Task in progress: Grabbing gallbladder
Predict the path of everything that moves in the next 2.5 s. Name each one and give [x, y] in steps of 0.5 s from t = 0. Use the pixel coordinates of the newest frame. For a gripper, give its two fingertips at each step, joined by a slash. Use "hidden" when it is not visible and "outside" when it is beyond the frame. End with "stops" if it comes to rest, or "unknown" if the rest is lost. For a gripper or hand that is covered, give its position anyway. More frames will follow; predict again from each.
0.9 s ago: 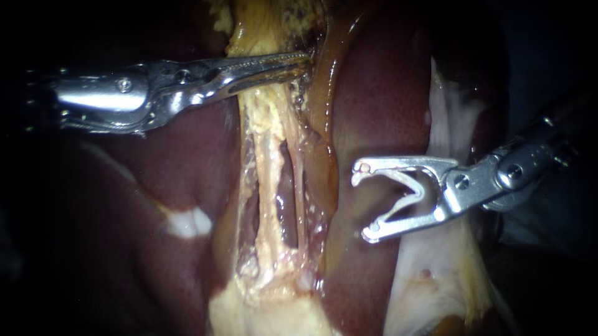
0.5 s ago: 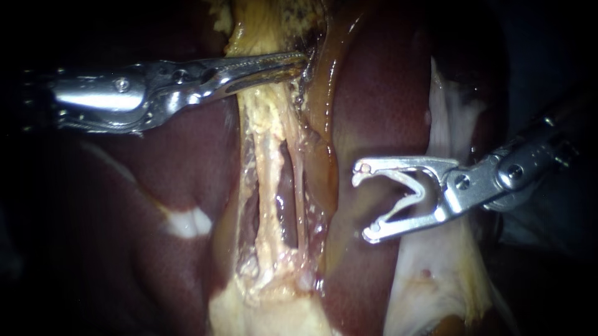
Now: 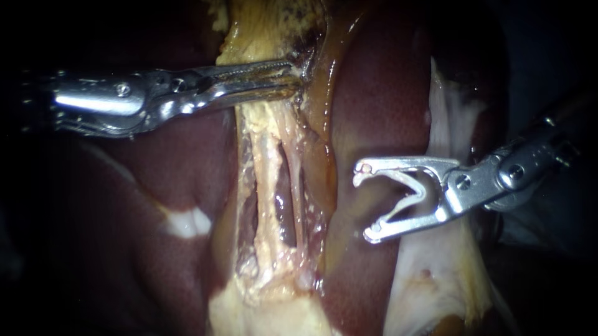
left gripper: [293, 63]/[300, 86] [247, 63]/[265, 110] [187, 41]/[212, 102] [211, 51]/[236, 104] [227, 58]/[240, 93] [243, 66]/[244, 82]

